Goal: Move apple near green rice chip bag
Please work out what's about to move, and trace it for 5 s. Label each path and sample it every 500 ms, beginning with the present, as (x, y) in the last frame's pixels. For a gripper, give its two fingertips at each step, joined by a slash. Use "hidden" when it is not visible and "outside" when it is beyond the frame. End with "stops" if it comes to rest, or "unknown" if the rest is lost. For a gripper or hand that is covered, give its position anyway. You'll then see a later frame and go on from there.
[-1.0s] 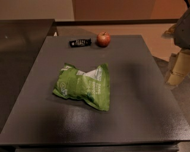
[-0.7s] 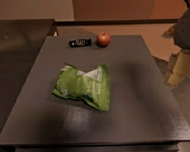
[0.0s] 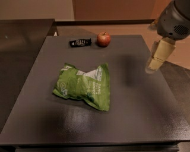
robot gripper: (149, 71)/(151, 28) (136, 62)/(139, 25) (122, 53)/(128, 23) (110, 49)/(117, 25) (101, 46)/(109, 27) (98, 45)/(107, 30) (97, 46)/(105, 31) (95, 46)/(103, 32) (95, 46)/(102, 33) (96, 47)/(102, 34) (95, 47)/(101, 34)

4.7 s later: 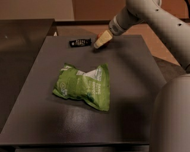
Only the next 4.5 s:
red apple: (104, 40) (104, 40) (103, 40) (103, 40) (102, 39) (99, 43) (94, 48) (90, 54) (89, 59) (89, 62)
robot gripper: (96, 47)/(102, 34) (95, 47)/(101, 34) (96, 46)/(100, 35) (98, 45)/(100, 36) (97, 44)/(100, 35) (94, 49)/(97, 39) (91, 55)/(94, 44) (87, 61)/(90, 50) (86, 67)/(89, 55) (87, 72)/(90, 56)

